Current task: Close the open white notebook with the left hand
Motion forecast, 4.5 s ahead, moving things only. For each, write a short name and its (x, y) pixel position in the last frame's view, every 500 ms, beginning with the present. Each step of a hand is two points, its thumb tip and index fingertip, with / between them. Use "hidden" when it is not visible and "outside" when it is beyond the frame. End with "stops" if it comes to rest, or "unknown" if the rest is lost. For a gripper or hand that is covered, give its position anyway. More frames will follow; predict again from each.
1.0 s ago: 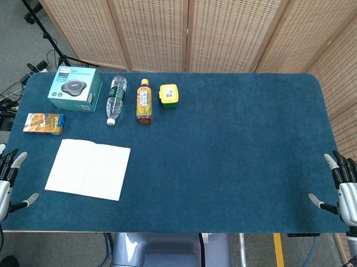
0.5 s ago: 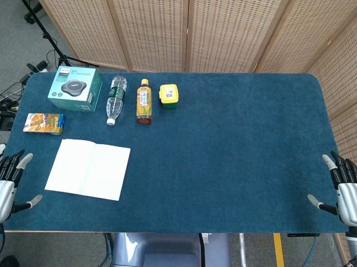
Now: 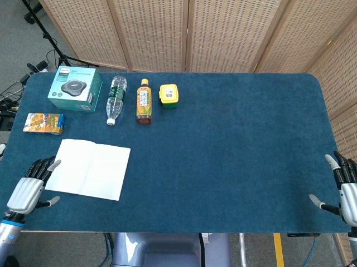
white notebook: (89, 169) (89, 169) (89, 169) (89, 169) (89, 168) (89, 164) (93, 161) (106, 163) (116, 167) (116, 168)
left hand: (59, 197)/(60, 161) (65, 197)/(68, 163) (66, 195)/(67, 161) (65, 194)/(65, 160) (62, 191)/(64, 159) (60, 185)/(64, 158) (64, 181)/(75, 159) (85, 186)/(102, 173) (99, 193)/(118, 183) (91, 192)/(112, 174)

